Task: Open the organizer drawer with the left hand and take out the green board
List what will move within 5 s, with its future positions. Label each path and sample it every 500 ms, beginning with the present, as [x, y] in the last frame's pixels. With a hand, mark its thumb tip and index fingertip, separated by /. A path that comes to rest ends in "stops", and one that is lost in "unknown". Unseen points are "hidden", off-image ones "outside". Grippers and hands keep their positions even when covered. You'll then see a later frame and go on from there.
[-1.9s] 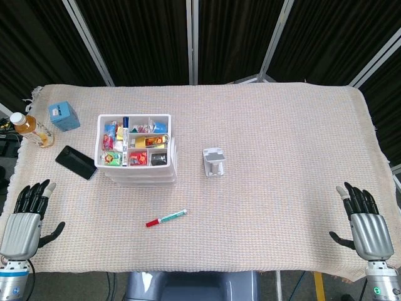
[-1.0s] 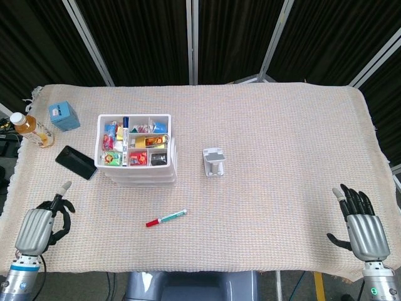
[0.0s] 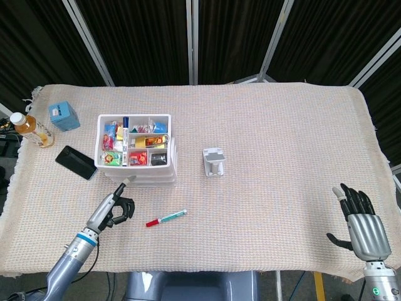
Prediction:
clear plastic drawer: [137, 152] [137, 151] [138, 151] [138, 151] [138, 155] [137, 160] [137, 162] [137, 162] [137, 162] [137, 164] [138, 182]
left robot hand: [127, 208]/[134, 177] [136, 204]/[139, 176] [141, 202]/[145, 174] [143, 203]/[148, 175] [141, 206]/[147, 180] [135, 212]/[140, 186] [124, 216]/[129, 185] [111, 213]/[118, 181] [100, 201]/[105, 175] [104, 201]/[116, 183] [104, 209]/[117, 202]
right robot hand: [327, 235]/[333, 188] [327, 234]/[333, 188] [327, 234]/[333, 188] [325, 235]/[331, 189] [323, 235]/[328, 189] [322, 235]/[326, 189] [321, 235]/[325, 189] stops

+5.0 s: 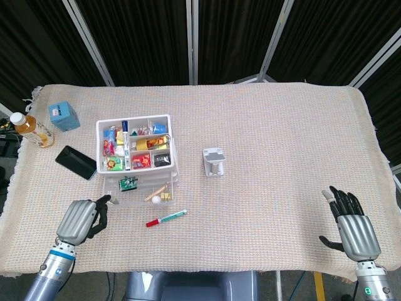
green circuit board: [128, 184] [127, 189] [130, 193] [130, 195] stops
clear plastic drawer: [138, 182] [136, 189] [140, 191] stops
left robot hand: [104, 209]/[117, 202] [100, 214]/[115, 209] [106, 219]/[122, 213] [107, 223]/[123, 216] [104, 223]/[118, 199] [96, 219]/[113, 196] [88, 201]/[104, 183] [107, 194]/[117, 171] [121, 198]/[132, 177] [124, 200]/[136, 182] [124, 200]/[137, 185]

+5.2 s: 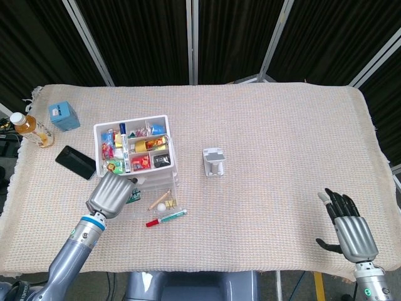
green circuit board: [131, 196] [131, 196] [131, 196] [132, 197] [132, 198] [134, 202] [137, 202] [134, 199] [119, 200] [98, 209] [90, 214]
left robot hand: [124, 201]/[136, 186] [126, 202]/[138, 187] [127, 202]/[138, 188] [128, 202]/[138, 190] [130, 202]/[139, 191] [132, 205]/[140, 195] [132, 205]/[140, 195] [129, 202]/[137, 192] [114, 203]/[121, 194] [91, 211]/[98, 203] [83, 217]/[88, 208]

